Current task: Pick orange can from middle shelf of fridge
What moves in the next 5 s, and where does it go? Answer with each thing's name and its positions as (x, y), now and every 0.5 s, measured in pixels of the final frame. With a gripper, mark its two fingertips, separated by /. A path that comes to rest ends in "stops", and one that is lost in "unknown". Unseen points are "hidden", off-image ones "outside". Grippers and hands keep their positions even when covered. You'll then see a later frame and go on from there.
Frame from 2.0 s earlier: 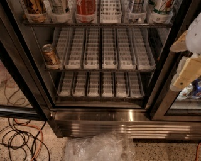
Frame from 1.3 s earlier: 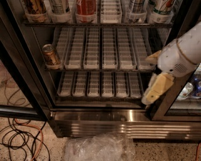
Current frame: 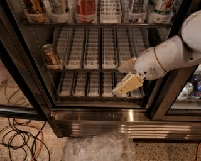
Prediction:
robot gripper: (114, 92)/(118, 69) (105, 79)/(110, 59) (100, 75)/(109, 46) (95, 77)/(108, 40) (86, 82)/(99, 47) (78, 80)/(89, 47) (76, 80)/(87, 48) (73, 79)/(84, 48) (68, 75)/(79, 44) (62, 72)/(74, 42) (55, 72)/(68, 42)

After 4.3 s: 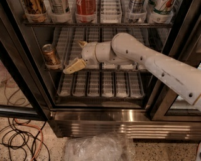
orange can: (51, 57) (51, 57) (51, 57) (51, 57) (51, 57) (52, 57) (52, 57) (52, 54) (52, 45) (53, 42) (57, 42)
robot gripper: (64, 72)/(76, 42) (58, 72)/(70, 42) (50, 71)/(63, 42) (44, 69)/(57, 41) (40, 65)/(50, 42) (41, 62)/(51, 44) (42, 60)/(52, 46) (42, 57)/(52, 43) (42, 49)/(52, 33) (43, 46)/(54, 30) (47, 46)/(58, 30)

